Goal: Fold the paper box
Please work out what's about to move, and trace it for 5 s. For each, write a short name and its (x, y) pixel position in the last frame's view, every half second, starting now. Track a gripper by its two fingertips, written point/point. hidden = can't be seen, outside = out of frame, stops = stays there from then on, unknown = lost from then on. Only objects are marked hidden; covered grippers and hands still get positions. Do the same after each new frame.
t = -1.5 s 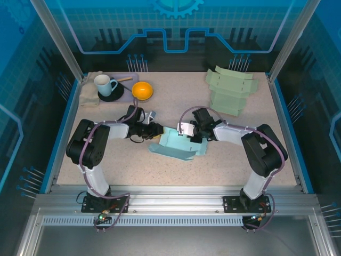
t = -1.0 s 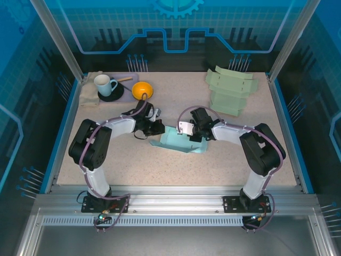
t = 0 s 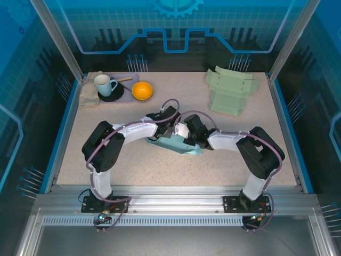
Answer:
light teal paper box: (177, 141) (177, 144) (177, 148) (183, 153) (185, 158) (186, 155) (186, 154) (183, 152) (180, 151) (176, 149) (174, 149)
robot's left gripper: (160, 130)/(162, 130) (161, 117)/(170, 119) (151, 125)/(159, 127) (160, 128)/(166, 130) (165, 130)/(172, 135) (168, 134)/(172, 138) (170, 136)/(173, 138) (166, 132)/(170, 134) (163, 130)/(168, 132) (161, 130)/(162, 131) (160, 127)/(161, 127)
robot's right gripper: (186, 132)/(186, 132) (186, 125)/(186, 125) (188, 123)/(188, 123) (191, 127)/(191, 127) (190, 129)/(190, 129) (192, 126)/(192, 126) (193, 127)/(193, 126) (191, 125)/(191, 125) (190, 125)/(190, 124) (189, 126)/(189, 126) (186, 124)/(186, 123)

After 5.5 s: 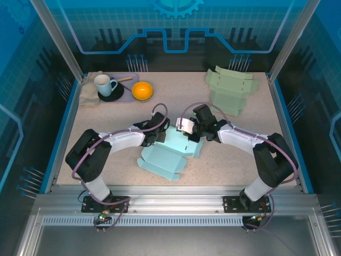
light teal paper box: (171, 152) (173, 149) (174, 150) (174, 152) (174, 150) (172, 145) (171, 143) (174, 143) (177, 142) stops
robot's left gripper: (154, 132)/(160, 133) (154, 133)/(163, 134) (156, 136)/(163, 137) (158, 142)/(165, 143) (158, 145)/(160, 145) (158, 138)/(159, 138) (154, 137)/(155, 137) (155, 131)/(156, 131) (159, 129)/(161, 129) stops
robot's right gripper: (185, 131)/(185, 131) (187, 134)/(187, 134) (186, 135)/(186, 135) (186, 137)/(186, 137) (186, 137)/(186, 137) (187, 133)/(187, 131) (189, 122)/(193, 118) (186, 120)/(192, 119) (189, 118)/(196, 119) (185, 120)/(191, 122) (190, 123)/(197, 124)

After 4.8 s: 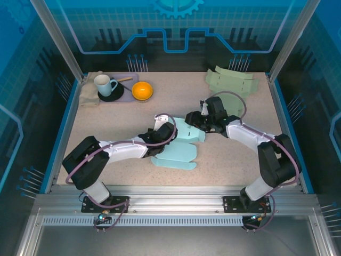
robot's left gripper: (159, 129)/(160, 129) (160, 129)/(161, 129) (160, 129)/(161, 129) (160, 130)/(161, 130) (159, 129)/(160, 129) (165, 128)/(166, 128) stops
robot's right gripper: (186, 120)/(192, 123) (194, 132)/(201, 133) (189, 136)/(196, 138) (182, 135)/(189, 135) (208, 123)/(216, 122) (207, 136)/(215, 135) (198, 133)/(203, 131) (192, 132)/(198, 130) (193, 131)/(200, 130) (194, 133)/(200, 132) (191, 132)/(197, 131)

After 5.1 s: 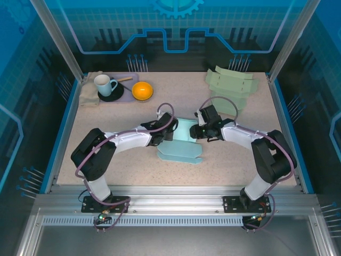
robot's left gripper: (164, 131)/(165, 131) (164, 131)/(166, 131) (164, 130)/(166, 130) (161, 130)/(162, 130) (171, 129)/(172, 130) (182, 131)/(183, 131) (180, 138)/(180, 139) (181, 132)/(182, 136) (183, 119)/(187, 124) (149, 122)/(163, 124) (164, 130)/(164, 130)
robot's right gripper: (192, 133)/(198, 132) (196, 132)/(199, 131) (196, 131)/(199, 130) (189, 131)/(199, 130) (201, 120)/(210, 119) (211, 121)/(220, 121) (209, 137)/(217, 138) (207, 138)/(215, 140) (208, 138)/(215, 139) (200, 144)/(207, 144) (199, 144)/(207, 144)

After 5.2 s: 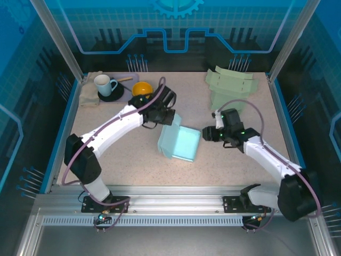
light teal paper box: (178, 139) (169, 136) (171, 136) (171, 136) (170, 135) (170, 132) (171, 130) (172, 131) (174, 134) (170, 135) (172, 130)
robot's left gripper: (167, 119)/(167, 119) (178, 117)/(178, 117) (178, 107)/(182, 117) (144, 111)/(157, 115) (139, 118)/(151, 115) (137, 119)/(152, 114) (144, 118)/(155, 106) (155, 124)/(166, 112) (159, 126)/(168, 117) (155, 126)/(165, 117) (154, 120)/(165, 112)
robot's right gripper: (204, 133)/(213, 132) (213, 123)/(222, 122) (204, 131)/(212, 130) (191, 132)/(197, 128) (189, 129)/(189, 129) (189, 125)/(189, 125) (189, 122)/(189, 122) (190, 123)/(190, 123) (190, 125)/(190, 125) (186, 127)/(186, 127) (183, 117)/(183, 117)

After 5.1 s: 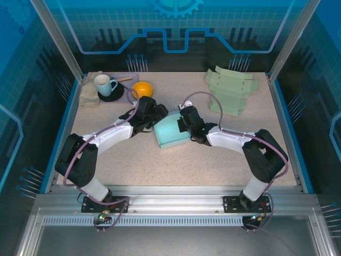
light teal paper box: (172, 129) (175, 137) (179, 141) (177, 123) (175, 116) (173, 116) (175, 118) (177, 122) stops
robot's left gripper: (154, 120)/(165, 112) (157, 127)/(166, 120) (161, 132)/(170, 126) (160, 111)/(169, 105) (159, 109)/(171, 100) (153, 108)/(166, 96) (160, 111)/(172, 99) (162, 119)/(172, 110) (161, 123)/(171, 114) (157, 127)/(168, 119) (155, 128)/(168, 120)
robot's right gripper: (184, 117)/(184, 117) (187, 126)/(187, 126) (191, 131)/(191, 131) (190, 114)/(190, 114) (189, 107)/(189, 107) (188, 108)/(188, 108) (188, 109)/(188, 109) (190, 113)/(191, 113) (189, 120)/(191, 120) (192, 128)/(199, 127) (186, 113)/(196, 111)

